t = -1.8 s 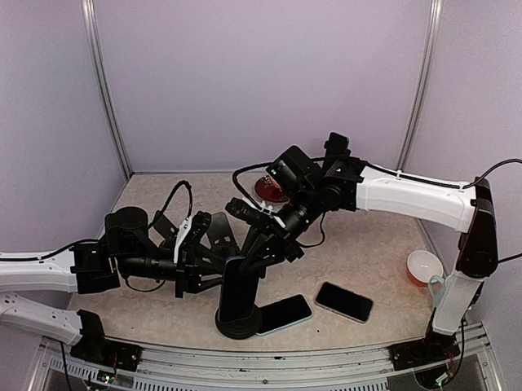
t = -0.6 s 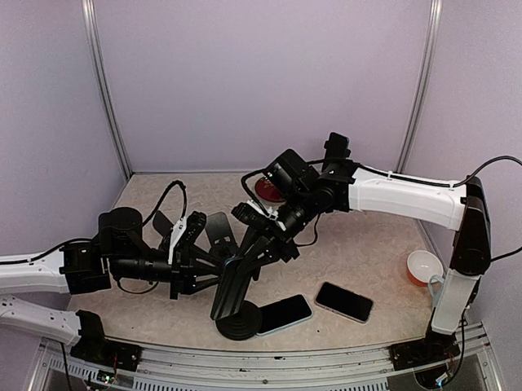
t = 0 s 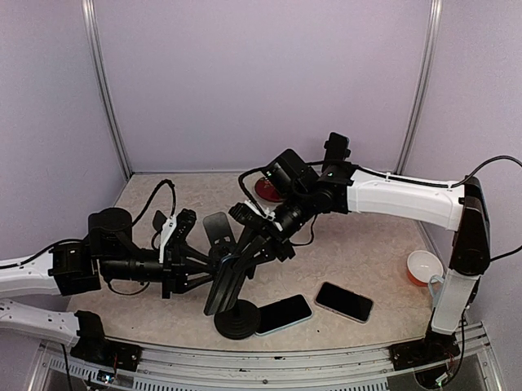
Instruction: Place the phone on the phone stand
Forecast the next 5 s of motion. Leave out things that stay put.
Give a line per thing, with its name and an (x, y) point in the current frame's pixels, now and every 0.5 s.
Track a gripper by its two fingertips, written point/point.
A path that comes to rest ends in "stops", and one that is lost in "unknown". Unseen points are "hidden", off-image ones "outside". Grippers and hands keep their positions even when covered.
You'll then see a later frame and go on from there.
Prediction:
black phone with teal edge: (226, 285) (228, 282) (233, 281) (249, 272) (266, 258) (283, 232) (284, 226) (266, 235) (256, 243) (251, 246) (244, 244)
black clamp phone stand with round base: (237, 301) (234, 301) (232, 301) (229, 294) (226, 284) (225, 272) stops
robot's left gripper: (217, 266)/(218, 273) (209, 265)/(211, 272) (214, 264)/(217, 271) (217, 265)/(220, 271) (205, 259)/(208, 266) (200, 248)/(204, 255) (199, 239)/(206, 250) (194, 207)/(207, 240) (228, 231)/(236, 266) (239, 260)/(240, 269) (234, 263)/(234, 265)
robot's right gripper: (237, 268)/(235, 265) (234, 263)/(232, 260) (238, 263)/(236, 261) (241, 263)/(240, 261) (267, 242)/(266, 239) (286, 219)/(286, 217) (288, 213)/(289, 210) (278, 221)/(278, 218) (262, 232)/(261, 228) (256, 233)/(255, 229) (252, 244)/(247, 217)

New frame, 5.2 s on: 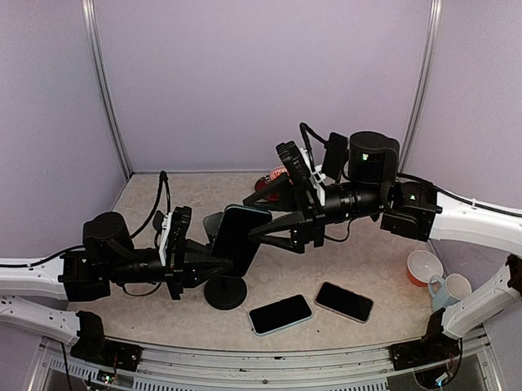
black phone with teal edge: (240, 241) (241, 242) (240, 240) (242, 243) (255, 235) (263, 230) (267, 230) (267, 237) (264, 247) (248, 264) (229, 271)
black clamp phone stand with round base: (225, 275) (225, 275) (225, 275) (225, 275) (225, 275) (225, 275) (225, 275) (225, 275) (225, 276) (227, 279) (232, 292)
robot's left gripper: (231, 260)/(231, 262) (233, 261)/(233, 263) (232, 259)/(233, 261) (219, 233)/(224, 268) (207, 234)/(216, 267) (201, 241)/(211, 271) (200, 243)/(217, 267) (205, 242)/(216, 258) (211, 246)/(215, 253) (214, 247)/(217, 253) (219, 258)/(220, 264)
robot's right gripper: (249, 237)/(244, 206) (235, 232)/(231, 205) (226, 224)/(226, 220) (226, 227)/(225, 223) (243, 220)/(243, 216) (250, 216)/(250, 212) (253, 215)/(253, 211) (254, 225)/(254, 221) (254, 230)/(254, 226) (225, 263)/(223, 259) (198, 277)/(196, 273)

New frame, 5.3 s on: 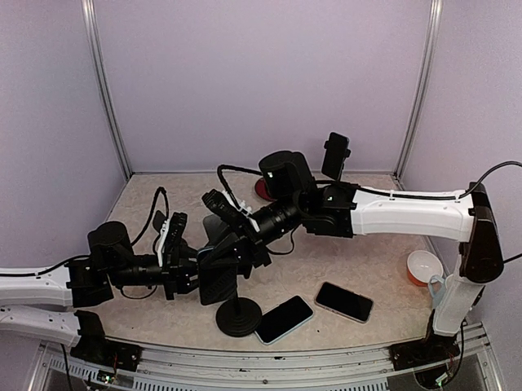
black phone with teal edge: (218, 275) (231, 279) (239, 279) (240, 276) (230, 285) (231, 283) (232, 280) (230, 279) (227, 278) stops
black clamp phone stand with round base: (234, 300) (235, 300) (236, 300) (237, 303) (239, 309) (239, 308) (237, 306) stops
robot's left gripper: (220, 263)/(220, 270) (218, 263)/(219, 270) (220, 265)/(221, 272) (222, 267)/(223, 274) (225, 272)/(226, 280) (223, 274)/(224, 281) (223, 270)/(224, 277) (223, 270)/(224, 277) (217, 269)/(219, 276) stops
robot's right gripper: (202, 264)/(201, 261) (219, 269)/(217, 266) (226, 271)/(223, 267) (240, 260)/(236, 256) (215, 283)/(212, 280) (229, 272)/(226, 269) (229, 268)/(227, 265) stops

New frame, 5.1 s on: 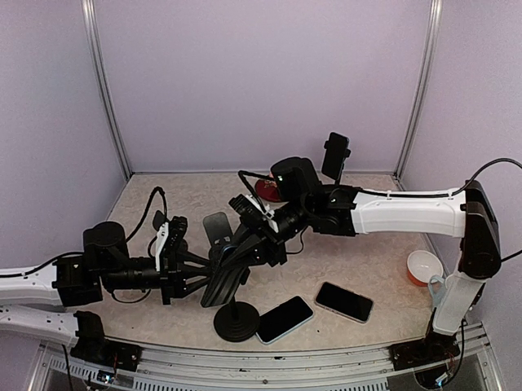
black phone with teal edge: (224, 276) (229, 274) (230, 271) (235, 272) (247, 279) (259, 279) (258, 263) (244, 275) (235, 286) (234, 291) (239, 279)
black clamp phone stand with round base: (234, 303) (235, 301) (235, 301) (231, 297) (217, 289) (215, 286) (224, 293) (228, 300) (229, 304) (233, 310) (226, 311)
robot's left gripper: (215, 266)/(217, 274) (217, 261)/(220, 268) (214, 260)/(217, 268) (213, 261)/(216, 268) (220, 256)/(224, 263) (221, 259)/(224, 267) (215, 258)/(216, 267) (216, 269)/(215, 278) (217, 273)/(216, 283) (218, 276)/(216, 286) (217, 279)/(216, 287)
robot's right gripper: (226, 268)/(224, 265) (227, 268)/(225, 266) (229, 268)/(227, 266) (231, 262)/(229, 260) (238, 263)/(237, 261) (248, 269)/(247, 267) (251, 242)/(250, 239) (230, 253)/(228, 250) (228, 275)/(225, 272) (239, 282)/(235, 278) (244, 270)/(241, 266)

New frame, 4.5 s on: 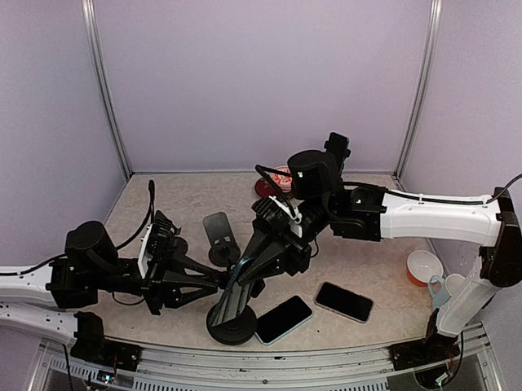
black phone with teal edge: (234, 291) (239, 279) (261, 259) (286, 237) (278, 255) (267, 276) (257, 297) (273, 274) (248, 273) (229, 311) (233, 293)
black clamp phone stand with round base: (233, 310) (226, 311) (228, 316) (231, 322) (232, 324) (234, 325) (236, 326) (231, 311) (230, 319) (233, 320) (232, 310)
robot's left gripper: (218, 276)/(216, 286) (217, 279)/(216, 287) (216, 285)/(215, 294) (207, 291)/(203, 302) (203, 300)/(197, 310) (204, 301)/(198, 312) (204, 295)/(198, 306) (197, 277)/(193, 288) (212, 285)/(209, 295) (212, 288)/(209, 298) (215, 284)/(212, 293)
robot's right gripper: (239, 281)/(235, 277) (244, 271)/(241, 267) (261, 256)/(257, 253) (306, 222)/(302, 216) (293, 251)/(291, 247) (291, 293)/(288, 289) (257, 292)/(254, 288) (260, 275)/(258, 270) (262, 250)/(260, 244) (226, 308)/(223, 303) (233, 291)/(230, 286)

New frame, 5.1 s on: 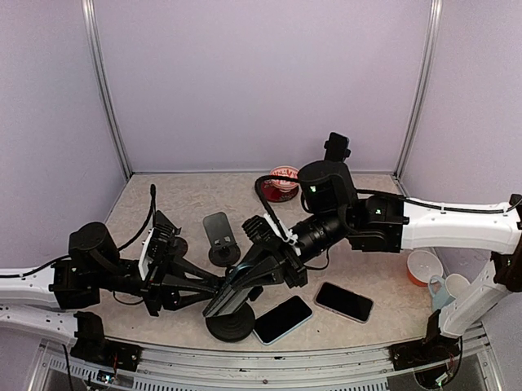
black phone with teal edge: (233, 291) (235, 294) (236, 296) (234, 291) (231, 288) (228, 279) (229, 278) (231, 280) (231, 293) (228, 302) (227, 302)
black clamp phone stand with round base: (232, 309) (234, 315) (235, 315) (234, 313) (233, 312) (231, 309) (231, 306) (231, 307) (227, 318) (225, 324) (226, 324)
robot's left gripper: (216, 282)/(214, 291) (220, 287)/(218, 296) (220, 286)/(219, 295) (218, 283)/(217, 291) (215, 281)/(215, 289) (211, 276)/(210, 283) (214, 275)/(214, 282) (215, 277)/(215, 284) (213, 286)/(211, 294) (208, 296)/(205, 304) (205, 298)/(202, 306)
robot's right gripper: (234, 284)/(231, 280) (235, 288)/(233, 284) (231, 287)/(229, 284) (230, 283)/(229, 280) (230, 282)/(228, 279) (228, 273)/(227, 270) (224, 271)/(223, 268) (228, 273)/(225, 264) (258, 277)/(253, 248) (276, 295)/(271, 267) (252, 312)/(244, 285)

